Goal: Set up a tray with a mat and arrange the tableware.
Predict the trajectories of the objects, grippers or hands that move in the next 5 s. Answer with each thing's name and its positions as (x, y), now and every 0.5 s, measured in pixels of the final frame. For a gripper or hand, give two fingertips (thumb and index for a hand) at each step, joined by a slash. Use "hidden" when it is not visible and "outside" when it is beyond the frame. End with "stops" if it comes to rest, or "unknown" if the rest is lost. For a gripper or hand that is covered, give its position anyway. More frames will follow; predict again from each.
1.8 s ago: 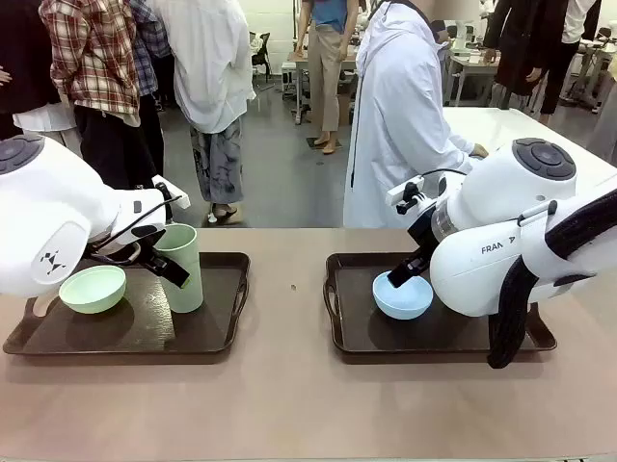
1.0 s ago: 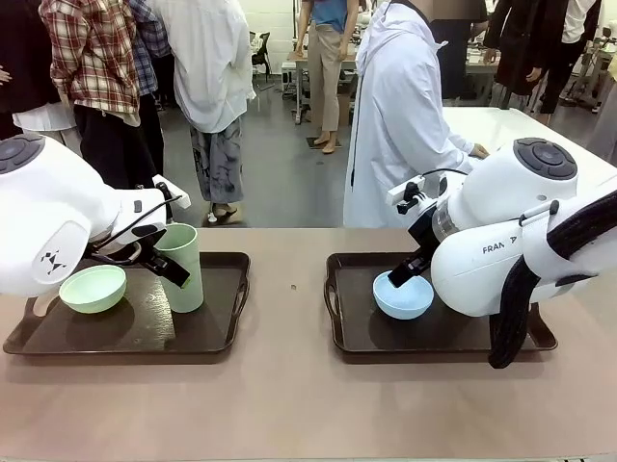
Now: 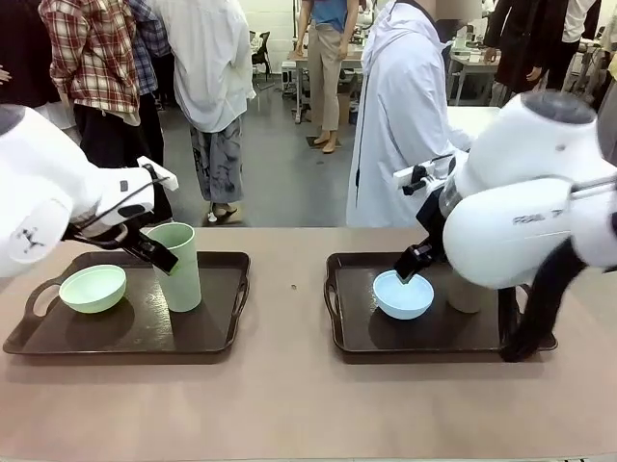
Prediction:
teal cloth mat: hidden hidden hidden (495, 146) (484, 157) (456, 164) (417, 170) (365, 174) (284, 167) (228, 172) (190, 188)
hand on the left: outside outside outside (523, 154)/(529, 162) (501, 164)/(505, 171) (461, 165)/(462, 172) (408, 162)/(405, 168) (347, 157)/(340, 163) (272, 150)/(263, 154) (220, 153)/(210, 156) (178, 167)/(168, 169)
hand on the right: outside outside outside (489, 131)/(503, 132) (476, 140)/(489, 141) (453, 147)/(464, 150) (425, 153)/(434, 158) (383, 158)/(390, 165) (306, 156)/(313, 163) (251, 163)/(257, 171) (218, 177)/(224, 186)
robot's left gripper: (168, 270)/(134, 251) (131, 269)/(88, 253) (109, 228)/(66, 231) (48, 210)/(34, 228) (61, 230)/(52, 261) (69, 222)/(56, 253) (65, 225)/(52, 257) stops
robot's right gripper: (441, 260)/(404, 279) (497, 280)/(450, 304) (516, 251)/(469, 261) (589, 241)/(561, 223) outside outside/(611, 271) outside/(615, 273) stops

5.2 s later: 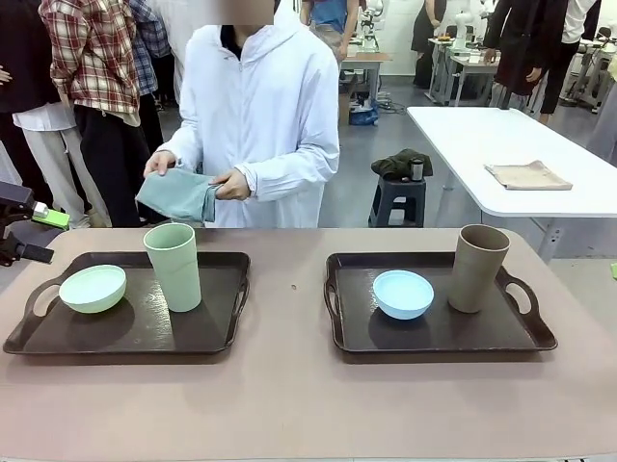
teal cloth mat: (177, 195) (160, 209) (154, 215) (151, 216) (158, 211) (170, 203) (175, 193) (182, 193) (191, 194) (201, 194) (194, 192)
hand on the left: (162, 173)/(151, 176) (132, 193)/(120, 197) (127, 197)/(113, 202) (125, 197)/(111, 202) (132, 190)/(119, 195) (142, 185)/(131, 192) (146, 196)/(142, 207) (168, 169)/(164, 186) (179, 158)/(174, 174) (187, 154)/(179, 166) (170, 152)/(161, 160)
hand on the right: (209, 183)/(216, 193) (197, 189)/(206, 198) (191, 193)/(201, 204) (188, 195)/(198, 206) (194, 192)/(204, 203) (201, 183)/(212, 194) (193, 155)/(204, 165) (185, 152)/(198, 164) (188, 150)/(196, 162) (192, 145)/(196, 159) (209, 144)/(210, 155)
robot's left gripper: (64, 225)/(51, 257) (64, 225)/(51, 257) (64, 225)/(52, 257) (64, 225)/(51, 257) (64, 225)/(51, 257) (64, 225)/(51, 257) (56, 212)/(31, 232) (16, 222)/outside outside outside outside
robot's right gripper: outside/(615, 275) outside/(615, 275) outside/(615, 275) outside/(615, 275) outside/(615, 275) outside/(615, 275) (588, 242)/(571, 229) (464, 192)/(444, 206) (360, 211)/(351, 243) (338, 222)/(332, 254) (340, 219)/(335, 252)

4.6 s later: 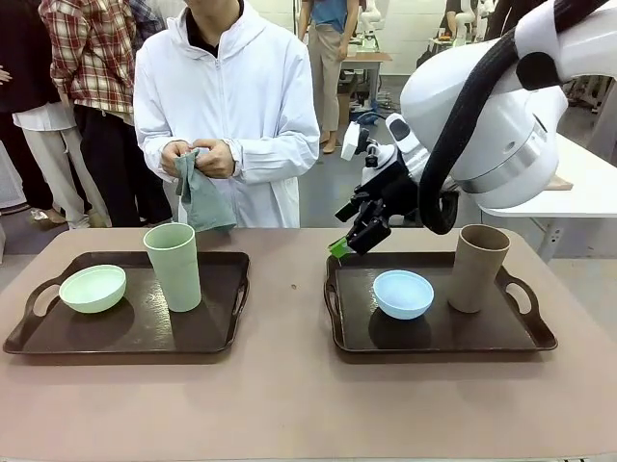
teal cloth mat: (202, 194) (192, 192) (187, 188) (186, 183) (183, 182) (183, 181) (186, 183) (191, 188) (186, 189) (181, 190) (180, 191)
hand on the left: (188, 153)/(180, 165) (166, 151)/(156, 159) (138, 148)/(126, 151) (111, 137)/(98, 138) (118, 123)/(108, 128) (156, 119)/(153, 127) (168, 125)/(166, 134) (161, 139)/(159, 148) (172, 136)/(166, 143) (182, 133)/(174, 139) (177, 138)/(171, 146)
hand on the right: (193, 144)/(196, 159) (213, 144)/(213, 155) (239, 144)/(237, 153) (267, 149)/(264, 158) (256, 149)/(253, 160) (203, 137)/(201, 149) (193, 136)/(193, 148) (210, 143)/(214, 152) (196, 141)/(197, 149) (181, 140)/(180, 146) (186, 146)/(185, 153)
robot's left gripper: outside outside (37, 254)/outside (64, 262)/(17, 253) (80, 280)/(39, 275) (79, 268)/(39, 263) (79, 273)/(39, 268) (76, 270)/(37, 265) (87, 275)/(50, 273) (90, 280)/(53, 278) (87, 283)/(55, 281)
robot's right gripper: (339, 220)/(333, 252) (335, 220)/(331, 254) (249, 250)/(252, 289) (229, 259)/(229, 296) (211, 246)/(207, 280) (207, 248)/(202, 281) (207, 249)/(201, 282) (203, 254)/(197, 285) (201, 255)/(193, 284) (192, 268)/(184, 296) (181, 267)/(173, 289)

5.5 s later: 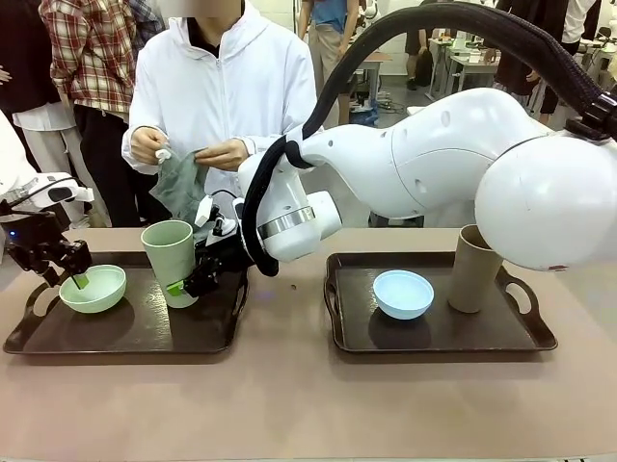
light green bowl: (93, 289) (95, 291) (92, 292) (71, 273) (40, 218) (32, 200) stops
light green cup: (172, 263) (174, 261) (173, 257) (172, 222) (162, 180) (157, 171) stops
teal cloth mat: (181, 192) (197, 200) (191, 200) (178, 175) (158, 152) (152, 183) (150, 232) (135, 260) (133, 291) (127, 313) (128, 309)
hand on the left: (166, 142)/(162, 152) (137, 151)/(133, 159) (124, 152)/(119, 158) (97, 117)/(93, 127) (61, 73)/(62, 87) (42, 112)/(40, 124) (28, 187)/(19, 198) (5, 250)/(0, 261) (5, 286)/(3, 300) (35, 281)/(22, 297) (86, 242)/(71, 245)
hand on the right: (195, 155)/(197, 162) (253, 166)/(251, 173) (264, 161)/(262, 170) (270, 126)/(267, 135) (252, 88)/(253, 99) (244, 137)/(248, 146) (237, 221)/(242, 228) (229, 265)/(230, 274) (226, 287)/(226, 296) (234, 276)/(242, 290) (250, 242)/(254, 248)
robot's left gripper: (72, 287)/(65, 286) (74, 295)/(66, 294) (72, 292)/(70, 291) (48, 275)/(46, 275) (10, 214)/(7, 214) outside stops
robot's right gripper: (174, 275)/(172, 282) (174, 276)/(173, 278) (176, 269)/(173, 279) (178, 228)/(170, 250) (176, 188)/(166, 213) (169, 183)/(158, 208) stops

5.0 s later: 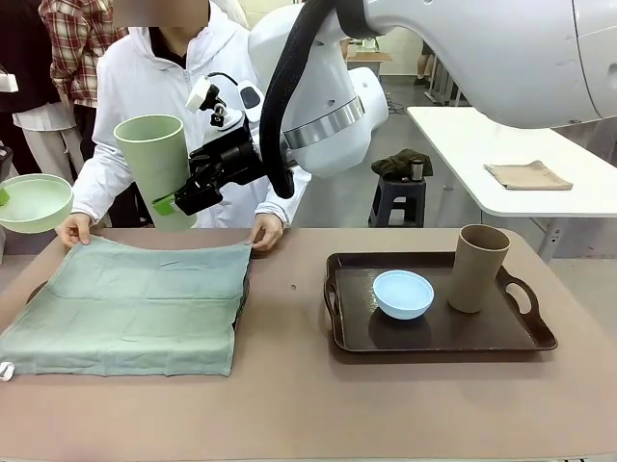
light green bowl: (33, 203) (36, 210) (40, 218) (46, 226) (62, 243) (79, 259) (94, 271) (100, 274) (111, 285) stops
light green cup: (157, 171) (160, 179) (163, 187) (167, 198) (171, 221) (175, 244) (180, 262) (185, 265) stops
robot's left gripper: (2, 202)/outside (2, 202)/outside (2, 202)/outside (20, 229)/(18, 229) (51, 255)/(49, 255) (67, 274)/(65, 274) (68, 274)/(66, 274) (76, 275)/(74, 275) (88, 290)/(87, 290) (90, 288)/(88, 288) (104, 281)/(68, 286)
robot's right gripper: (170, 183)/(159, 208) (170, 183)/(159, 208) (170, 183)/(159, 208) (178, 211)/(168, 235) (185, 256)/(177, 278) (186, 268)/(179, 290) (186, 266)/(179, 290) (192, 269)/(186, 292) (191, 268)/(185, 291) (191, 271)/(184, 294) (196, 270)/(189, 298)

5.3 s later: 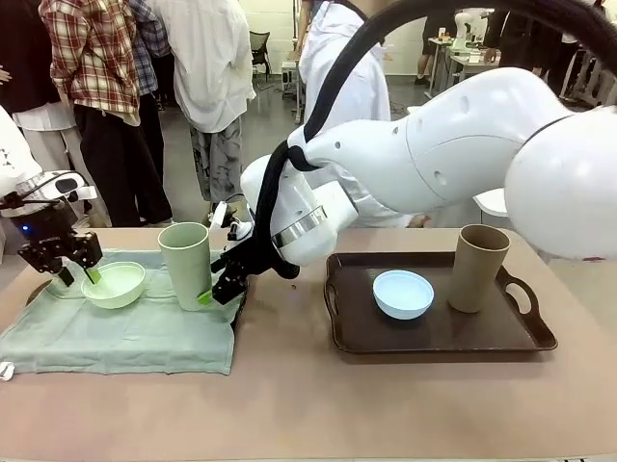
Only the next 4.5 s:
beige cloth mat: hidden (528, 176) (528, 176) (531, 176) (519, 165) (498, 145) (480, 142) (456, 151) (420, 160) (386, 167)
hand on the left: (423, 218)/(427, 221) outside (507, 164)/(508, 173) (514, 163)/(515, 171) (523, 136)/(526, 144) (514, 109)/(518, 115) (499, 112)/(500, 120) (465, 131)/(465, 140) (403, 147)/(407, 156) (370, 146)/(371, 156)
hand on the right: outside outside outside outside outside outside outside (474, 141)/(482, 155) (432, 146)/(435, 163) (407, 155)/(411, 168)
robot's left gripper: (93, 282)/(69, 284) (76, 273)/(46, 274) (67, 258)/(36, 254) (83, 234)/(50, 231) (91, 226)/(56, 224) (89, 228)/(55, 226) (89, 228)/(55, 226) (89, 228)/(55, 226) (87, 226)/(54, 227) (71, 208)/(47, 222)
robot's right gripper: (213, 270)/(204, 298) (244, 258)/(231, 286) (304, 243)/(278, 265) (337, 223)/(294, 241) (337, 219)/(291, 236) (336, 219)/(291, 236) (336, 219)/(291, 236) (336, 218)/(291, 236) (353, 213)/(308, 224) (424, 201)/(382, 193)

